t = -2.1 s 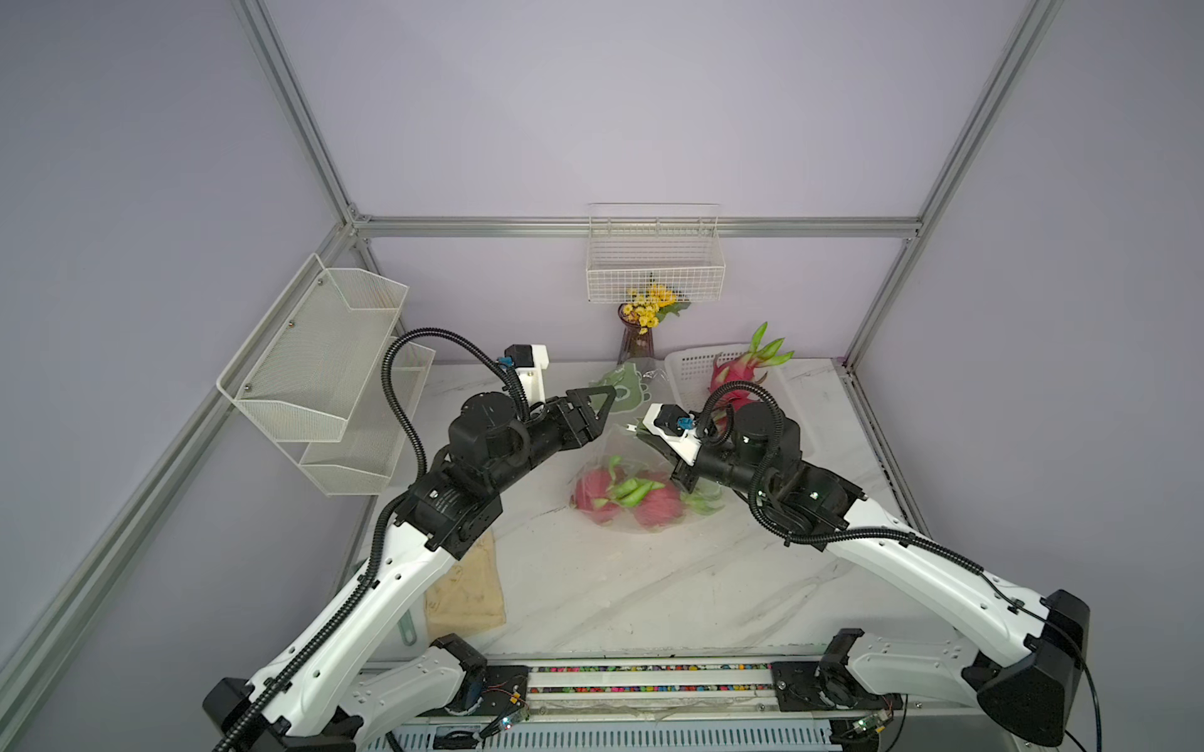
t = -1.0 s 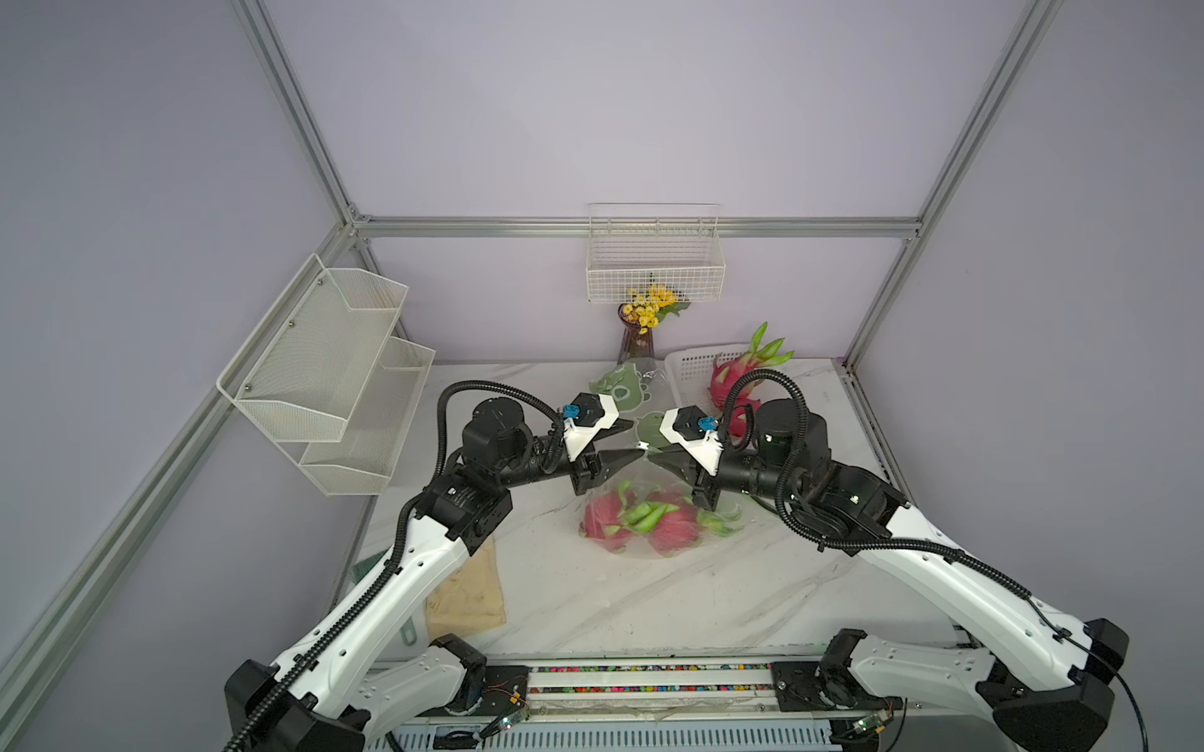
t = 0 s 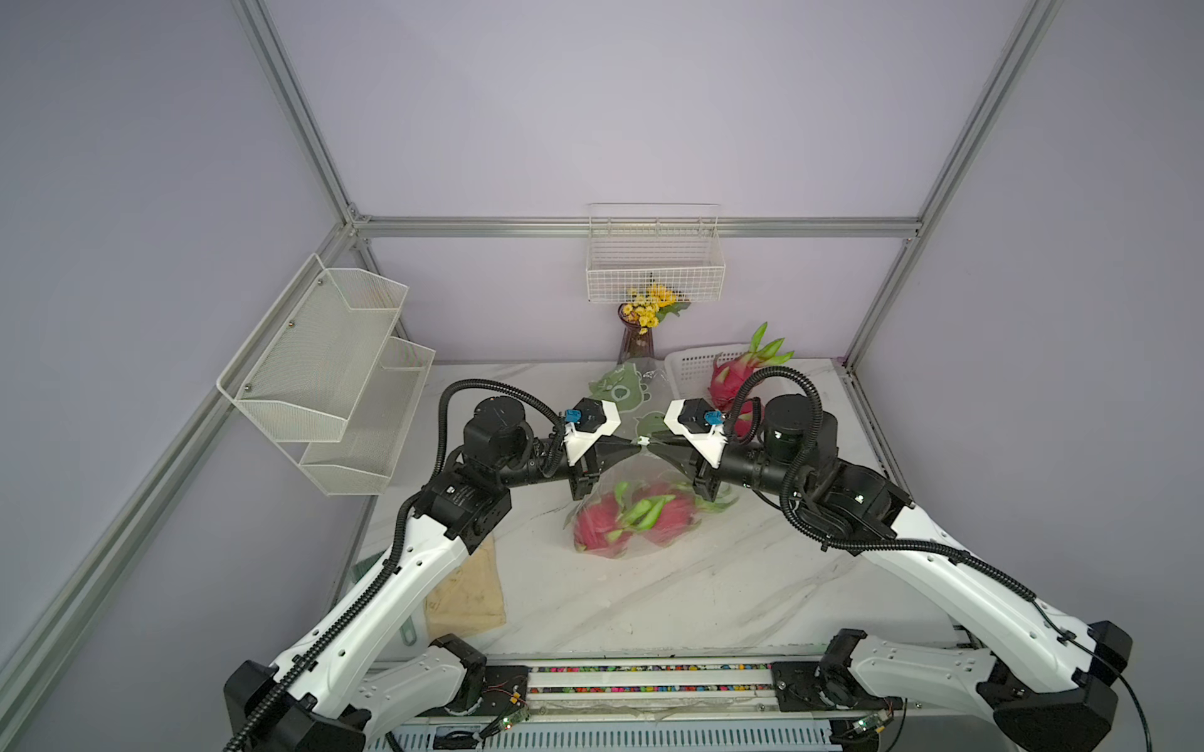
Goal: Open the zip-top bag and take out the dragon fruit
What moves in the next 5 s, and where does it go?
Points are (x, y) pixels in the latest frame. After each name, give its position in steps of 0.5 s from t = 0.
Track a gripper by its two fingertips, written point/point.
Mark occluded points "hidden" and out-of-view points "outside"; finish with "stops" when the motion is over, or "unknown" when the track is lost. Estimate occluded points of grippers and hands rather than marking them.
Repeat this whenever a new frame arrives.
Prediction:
clear zip-top bag with green print: (645, 500) (644, 504) (642, 507) (645, 508) (643, 508) (640, 502) (609, 489) (596, 483) (614, 478) (638, 484) (662, 499)
pink dragon fruit: (668, 513) (666, 517) (664, 520) (666, 521) (666, 519) (658, 523) (625, 509) (611, 506) (634, 502) (663, 507) (690, 517)
pink dragon fruit: (606, 525) (604, 529) (602, 533) (604, 532) (604, 532) (596, 525) (557, 521) (544, 519) (570, 514) (605, 520) (643, 533)
robot's left gripper: (639, 446)/(640, 447) (638, 449)/(638, 451) (637, 452)/(638, 454) (638, 454)/(639, 455) (639, 453)/(640, 455) (633, 446)/(633, 447) (589, 425)/(590, 427) (568, 422)/(569, 423) (578, 416)/(579, 417) (608, 439)/(609, 440) (608, 467)/(609, 467)
robot's right gripper: (647, 448)/(652, 437) (632, 443)/(637, 428) (646, 444)/(650, 422) (641, 450)/(643, 433) (641, 450)/(641, 442) (651, 449)/(652, 443) (681, 451)/(683, 446) (693, 455)/(695, 450) stops

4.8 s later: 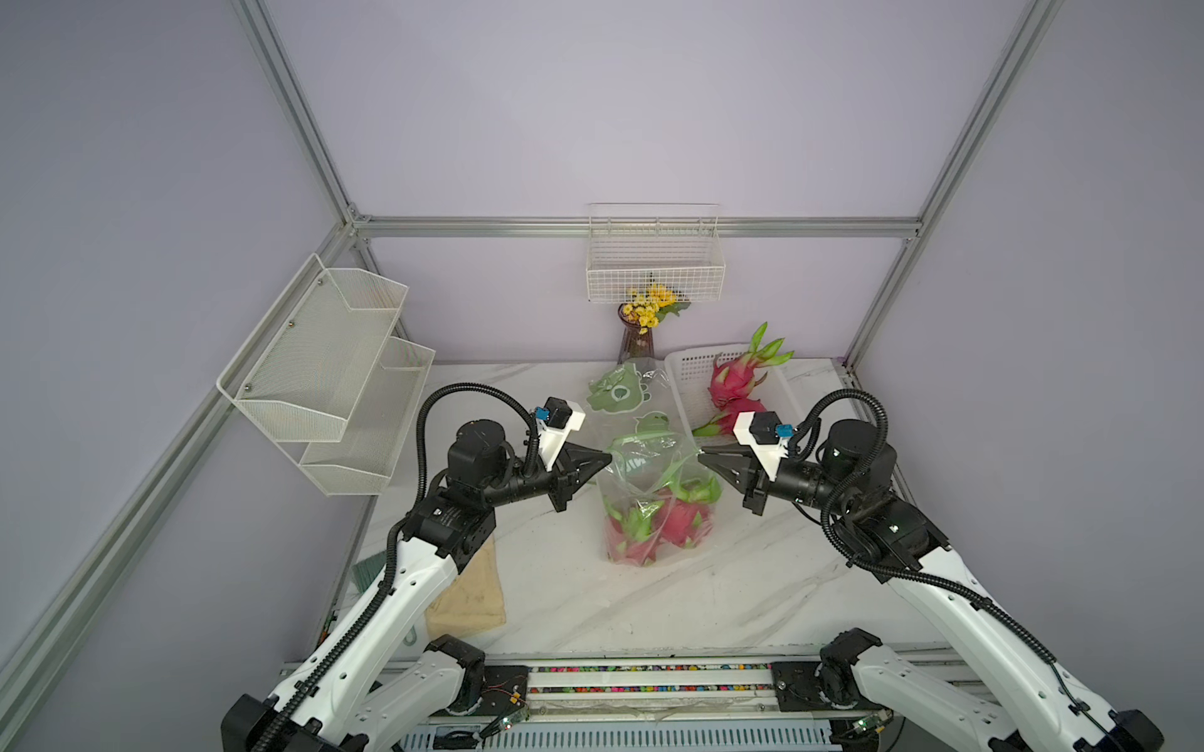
clear zip-top bag with green print: (658, 496) (647, 496) (616, 487) (621, 485) (640, 493) (643, 496) (643, 498) (652, 499) (638, 496) (609, 495) (608, 504)
pink dragon fruit: (687, 517) (671, 514) (634, 509) (635, 509) (667, 509) (674, 510) (674, 511) (686, 510) (664, 494) (623, 480) (623, 481)
pink dragon fruit: (636, 532) (619, 529) (572, 521) (574, 521) (614, 525) (623, 527) (623, 528) (636, 527) (621, 522) (591, 527) (598, 545)
robot's left gripper: (610, 457)/(611, 458) (594, 465)/(594, 466) (554, 432)/(555, 433) (558, 434)/(559, 435) (586, 468)/(587, 469) (574, 412)/(597, 446) (627, 430)/(648, 464) (649, 444)/(649, 445) (647, 437)/(648, 438) (605, 429)/(607, 429) (610, 432)/(611, 432)
robot's right gripper: (700, 457)/(701, 452) (702, 462)/(704, 457) (706, 462)/(708, 457) (708, 460)/(710, 455) (710, 456)/(712, 452) (707, 461)/(709, 456) (706, 463)/(708, 458) (709, 461)/(711, 456) (742, 438)/(758, 416) (728, 387)/(742, 382) (655, 420)/(664, 416)

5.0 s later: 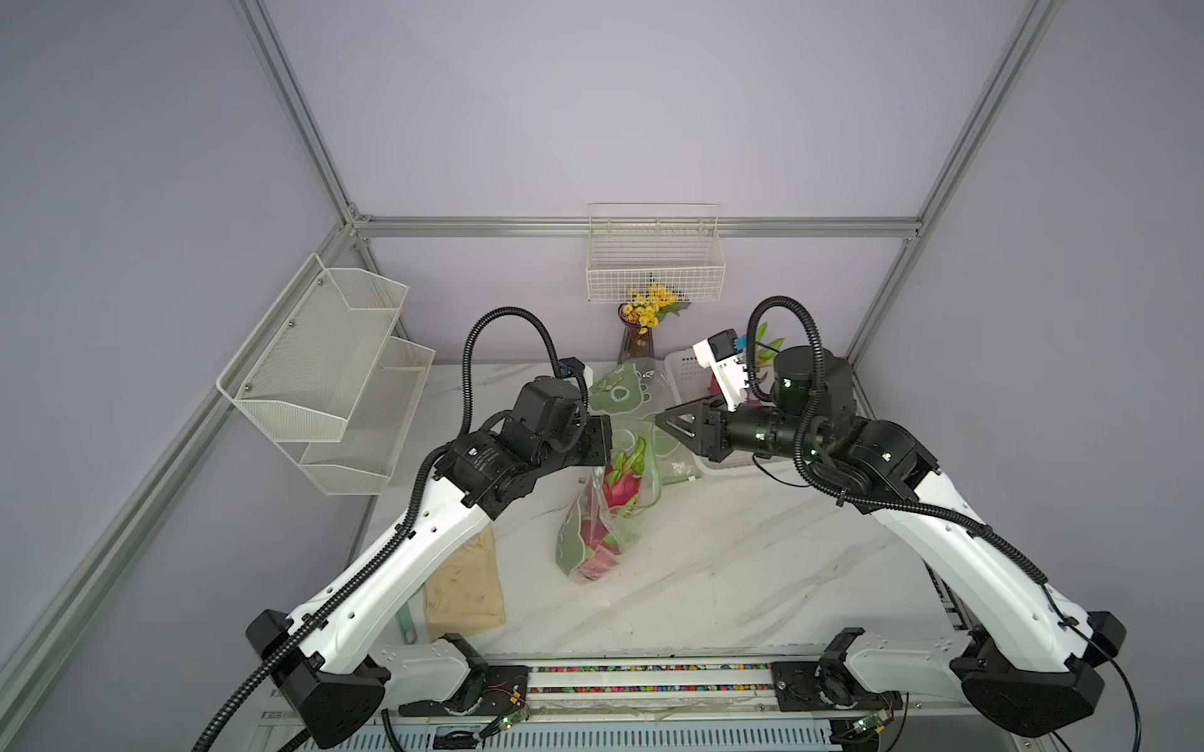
clear zip-top bag with green print: (608, 504) (611, 511) (618, 506) (619, 504) (622, 505) (623, 505) (624, 505) (633, 504) (636, 502) (647, 495) (655, 492)
pink dragon fruit: (623, 481) (632, 481) (638, 478) (640, 474) (642, 478) (644, 479) (646, 481) (653, 476) (655, 463) (653, 438) (661, 396)
pink dragon fruit: (598, 545) (604, 541) (613, 538) (615, 538) (618, 536) (618, 535) (619, 536) (628, 541) (631, 541) (648, 540) (662, 540)
robot's left gripper: (610, 432)/(611, 432) (627, 428)/(628, 428) (631, 428)/(632, 428) (633, 429)/(634, 429) (637, 429)/(638, 429) (639, 429)/(640, 429) (637, 428)/(638, 428) stops
robot's right gripper: (655, 421)/(664, 416) (627, 464)/(636, 461) (649, 469)/(665, 462) (662, 471)/(683, 462) (653, 471)/(669, 464) (653, 477)/(665, 472) (658, 466)/(659, 464) (654, 450)/(656, 448) (661, 426)/(663, 424) (674, 377)/(676, 375) (680, 323)/(683, 321)

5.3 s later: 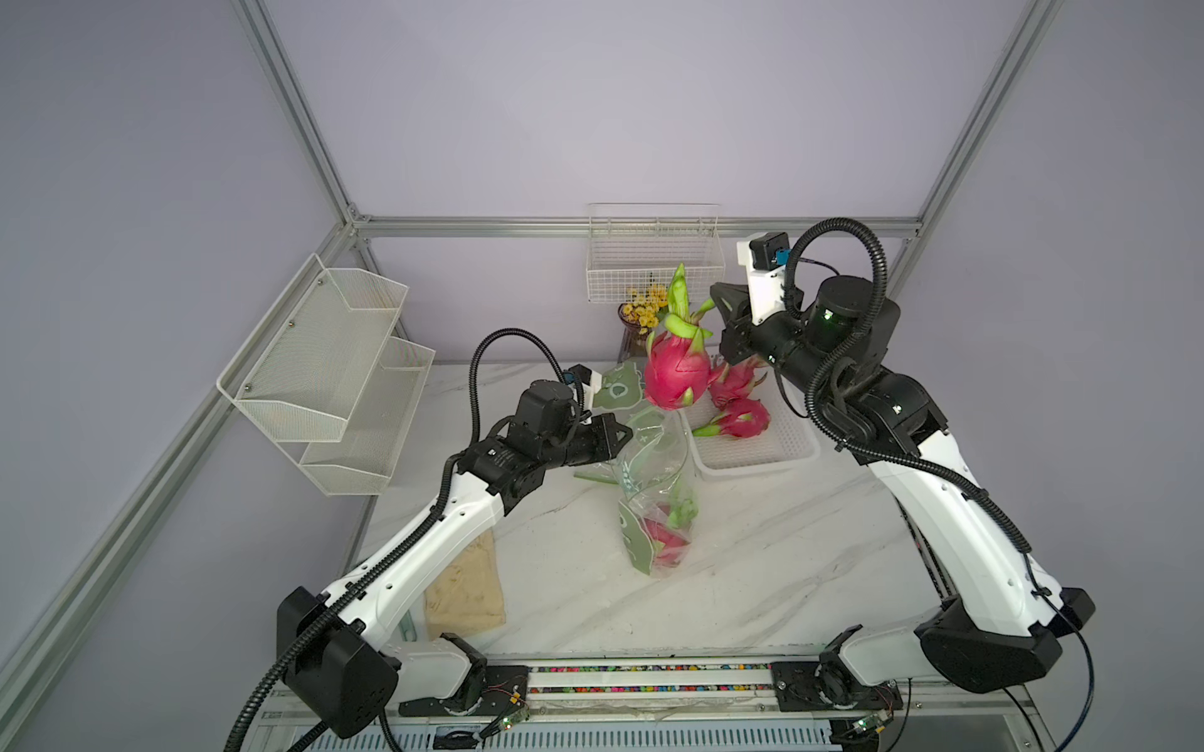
clear zip-top bag with green print: (657, 491) (658, 491) (658, 491) (658, 491) (660, 491) (658, 491) (654, 491) (656, 498) (659, 510) (663, 515) (667, 517)
pink dragon fruit: (677, 363) (707, 363) (702, 385) (702, 391) stops
robot's left gripper: (631, 433)/(631, 433) (629, 441)/(630, 441) (629, 440)/(629, 440) (629, 440)/(629, 440) (628, 443)/(629, 443) (630, 440)/(630, 440) (642, 430)/(643, 430) (648, 435)/(649, 435) (662, 442)/(663, 442) (666, 443)/(666, 443) (671, 448)/(672, 448)
robot's right gripper: (713, 289)/(715, 288) (726, 303)/(728, 303) (711, 334)/(713, 333) (708, 350)/(710, 350) (702, 358)/(705, 357) (708, 328)/(731, 327) (682, 358)/(694, 356) (660, 455)/(670, 454) (685, 488)/(697, 486) (701, 502)/(716, 500) (689, 508)/(703, 509)

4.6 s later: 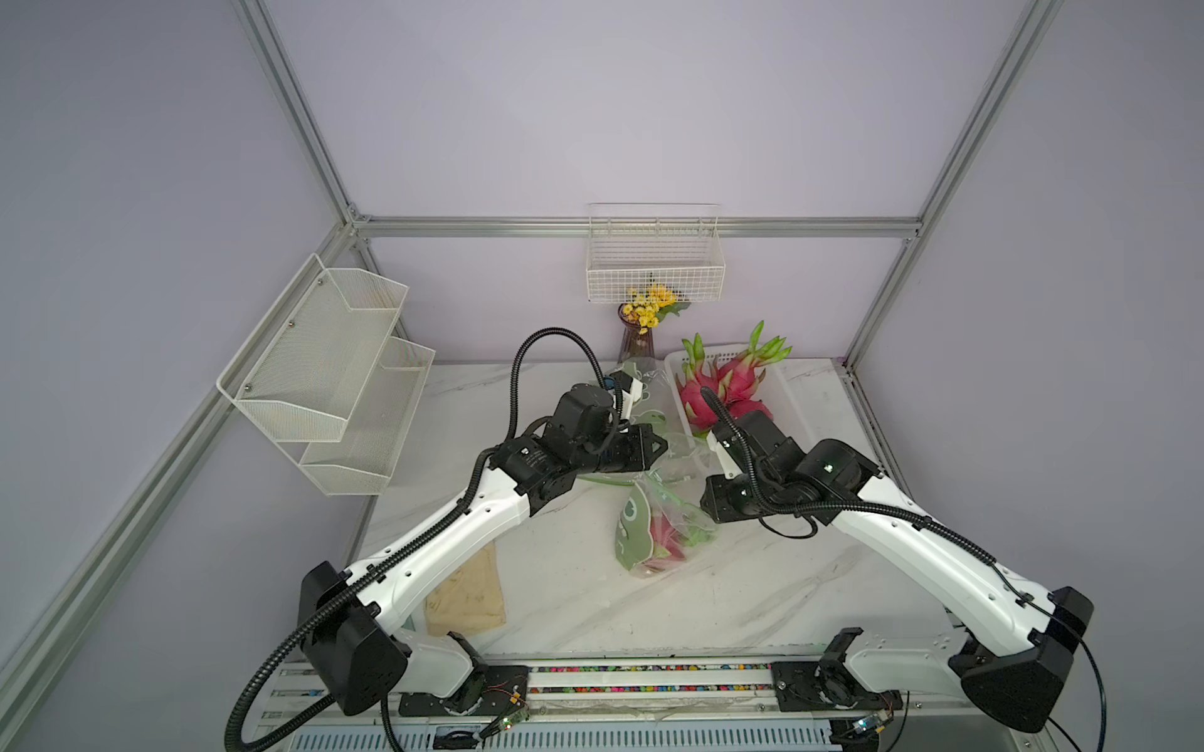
clear zip-top bag with green print: (664, 515) (668, 517) (669, 519) (671, 521) (670, 523) (666, 525) (664, 525) (661, 526) (655, 528) (649, 528) (643, 529)
robot's left gripper: (666, 446)/(667, 446) (675, 447)/(676, 447) (689, 445)/(690, 445) (698, 451)/(699, 451) (718, 464)/(718, 464) (726, 464)/(727, 464) (713, 463)/(714, 462) stops
robot's right gripper: (702, 505)/(718, 503) (683, 506)/(697, 507) (689, 505)/(703, 506) (706, 511)/(723, 513) (724, 516)/(742, 520) (714, 514)/(729, 520) (714, 503)/(727, 510) (703, 492)/(716, 500) (693, 495)/(705, 503) (685, 498)/(696, 506) (675, 496)/(685, 505)

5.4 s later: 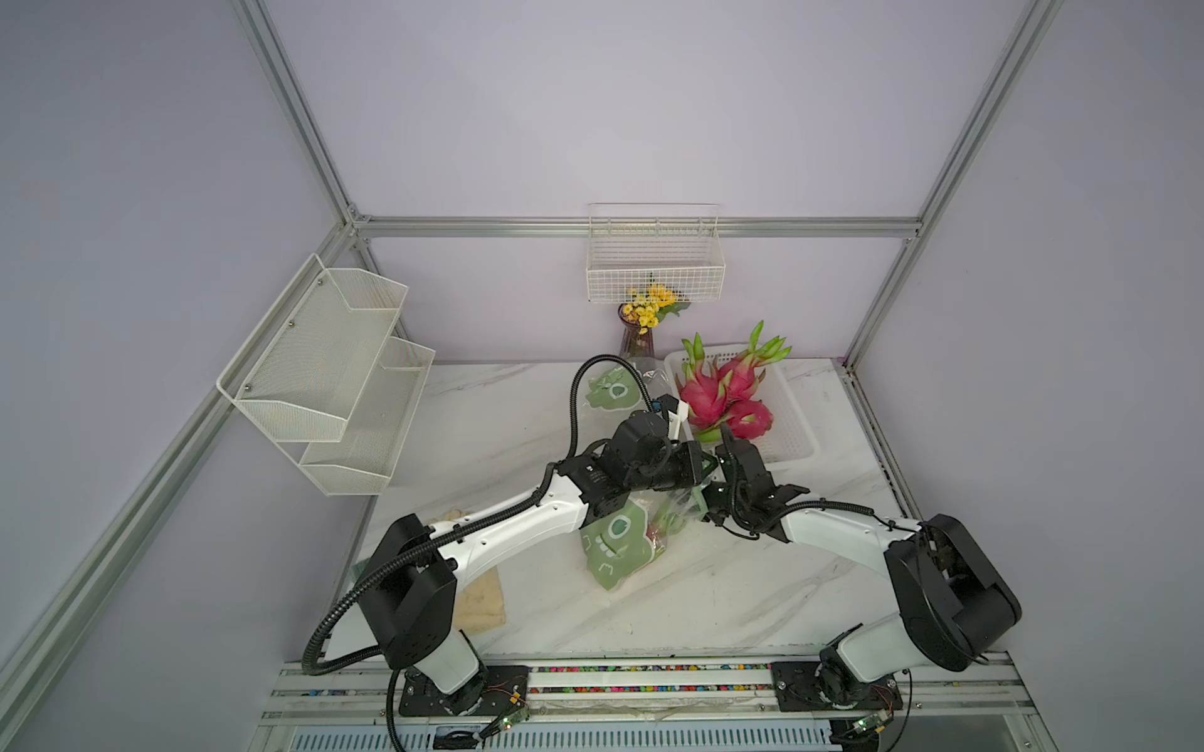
clear zip-top bag with green print: (640, 530) (638, 530) (664, 507) (690, 483) (688, 481) (690, 485) stops
pink dragon fruit: (636, 538) (634, 538) (668, 515) (702, 493) (697, 490) (696, 495) (698, 510) stops
robot's left gripper: (717, 463)/(717, 463) (713, 461)/(714, 461) (684, 440)/(684, 440) (662, 443)/(663, 442) (662, 458)/(677, 454) (636, 438)/(658, 444) (692, 471)/(712, 483) (685, 492)/(702, 498) (684, 489)/(701, 493) (693, 485)/(707, 488) (699, 475)/(715, 479)
robot's right gripper: (668, 492)/(676, 500) (672, 497)/(673, 498) (692, 473)/(692, 474) (703, 455)/(704, 455) (702, 449)/(703, 449) (704, 463)/(705, 463) (701, 474)/(701, 475) (698, 476)/(702, 477) (714, 450)/(730, 455) (723, 451)/(750, 461) (711, 453)/(721, 456)

